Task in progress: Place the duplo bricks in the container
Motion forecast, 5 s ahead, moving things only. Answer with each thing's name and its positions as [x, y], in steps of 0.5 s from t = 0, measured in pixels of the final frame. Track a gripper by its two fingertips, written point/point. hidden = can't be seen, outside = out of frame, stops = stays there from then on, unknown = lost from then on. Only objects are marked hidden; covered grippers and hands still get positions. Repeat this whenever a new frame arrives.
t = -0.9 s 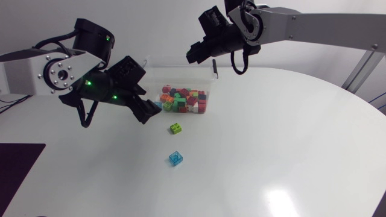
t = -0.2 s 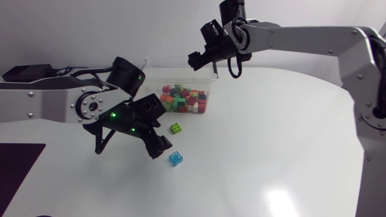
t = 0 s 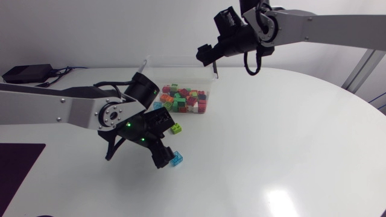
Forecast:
translucent blue duplo brick: [176, 158] [176, 158] [174, 157] [145, 124] [142, 105] [138, 86] [134, 68] [148, 60] [165, 88] [167, 99] [166, 100]
lime green duplo brick: [176, 128] hidden hidden [176, 128] [177, 130] [179, 131] [180, 132] [191, 101] [200, 75] hidden [185, 83]
robot's left gripper: [163, 139]/[174, 161] [169, 150]/[179, 169] [169, 157]/[173, 164] [140, 127]/[146, 133] [130, 102]/[136, 107] [127, 90]/[133, 95] [130, 71]/[137, 76] [146, 56]/[152, 59] [160, 54]/[172, 60] [148, 49]/[166, 57] [130, 52]/[150, 62]
robot's right gripper: [194, 61]/[213, 52] [208, 88]/[229, 77] [202, 110]/[222, 97] [179, 136]/[197, 122] [169, 137]/[186, 126] [170, 132]/[179, 126] [177, 135]/[183, 131] [184, 104]/[191, 100] [193, 79]/[202, 76] [186, 52]/[194, 50] [176, 61]/[186, 58]

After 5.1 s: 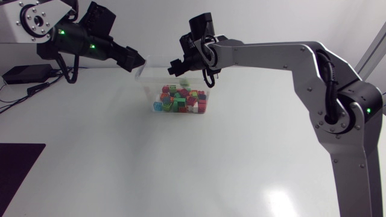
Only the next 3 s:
lime green duplo brick: [185, 83] [182, 97] stops
robot's left gripper: [126, 54]/[146, 65] [94, 61]/[118, 74] [69, 73]/[96, 87] [50, 83]/[82, 97] [36, 89]/[72, 100] [41, 115]/[76, 122] [51, 135]/[84, 137]
robot's right gripper: [174, 69]/[188, 63] [199, 54]/[223, 42] [250, 58]/[282, 45] [295, 71]/[337, 57] [320, 97]/[368, 86] [310, 122]/[351, 116] [300, 137]/[334, 136]

